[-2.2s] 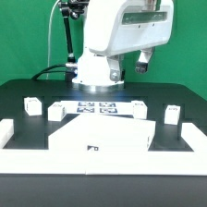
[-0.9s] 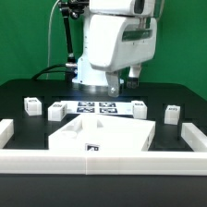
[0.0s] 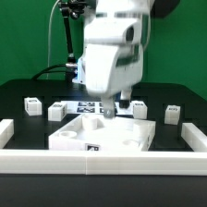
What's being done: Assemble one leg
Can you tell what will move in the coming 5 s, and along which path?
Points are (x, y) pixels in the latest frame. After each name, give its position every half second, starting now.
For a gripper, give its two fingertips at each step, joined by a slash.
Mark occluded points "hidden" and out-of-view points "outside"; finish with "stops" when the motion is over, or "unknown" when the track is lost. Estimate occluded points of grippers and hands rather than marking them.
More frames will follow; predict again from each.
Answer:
white square tabletop: (102, 135) (102, 135) (102, 135) (102, 135) (102, 135) (102, 135) (100, 134) (95, 134) (96, 134) (100, 135) (105, 136)
gripper: (111, 119)/(122, 111) (115, 123)/(126, 115) (115, 110)/(126, 102) (121, 113)/(132, 105) (117, 123)/(127, 114) (115, 133)/(126, 123) (119, 130)/(123, 126) (120, 129)/(121, 128) (116, 127)/(116, 126) (112, 127)/(113, 126) (110, 130)/(110, 129)

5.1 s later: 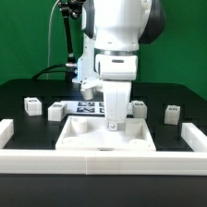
white square tabletop: (106, 136) (116, 137) (149, 138) (152, 139) stops
gripper: (112, 129)/(112, 128) (118, 129)/(118, 128) (145, 130)/(144, 129) (149, 132)/(148, 130) (152, 137)/(145, 125) (153, 136)/(146, 125) (157, 107)/(151, 100) (151, 109)/(154, 102) (144, 110)/(161, 104) (142, 110)/(166, 105) (153, 109)/(183, 107)

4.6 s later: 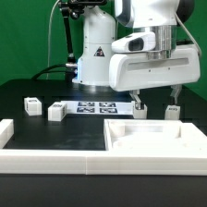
white table leg: (172, 114) (172, 114) (172, 114) (172, 114) (172, 114) (172, 114) (172, 114) (172, 114) (173, 114) (174, 110) (175, 102)
gripper: (143, 109)/(169, 105) (155, 110)/(185, 108) (160, 110)/(189, 109) (159, 110)/(188, 110) (158, 108)/(187, 109) (161, 107)/(190, 108) (157, 115)/(184, 116) (165, 115)/(181, 116) (167, 115)/(179, 116) (167, 105)/(180, 105) (170, 103)/(183, 103)

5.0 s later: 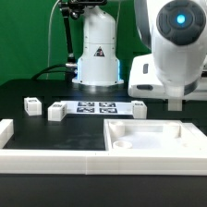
white table leg: (175, 102) (173, 86) (175, 84) (173, 73) (171, 81) (169, 88) (185, 99) (190, 108) (191, 118) (191, 124) (191, 125)
gripper: (170, 103)/(183, 103) (167, 86)/(182, 84) (166, 87)/(180, 86) (164, 73)/(180, 70) (160, 82)/(176, 81) (161, 85)/(176, 84) (178, 100)/(195, 98) (178, 103)/(195, 101) (182, 115)/(199, 112) (183, 124)/(200, 122) (181, 124)/(198, 122)

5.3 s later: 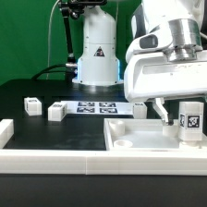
gripper: (173, 125)/(205, 121) (171, 124)/outside (164, 114)/(202, 110) (177, 117)/outside (175, 120)/outside (185, 119)/(202, 116) (184, 119)/(202, 117) (180, 120)/(198, 120) (180, 119)/(193, 121) (173, 117)/outside (170, 117)/outside

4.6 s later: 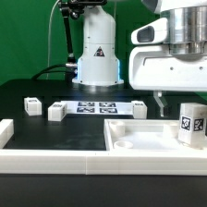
gripper: (171, 117)/outside (172, 117)/outside (175, 119)/outside (185, 118)/(201, 117) (185, 118)/(203, 118) (185, 118)/(203, 119) (188, 117)/(198, 120) (185, 117)/(200, 121) (174, 117)/outside (171, 120)/outside (173, 120)/outside

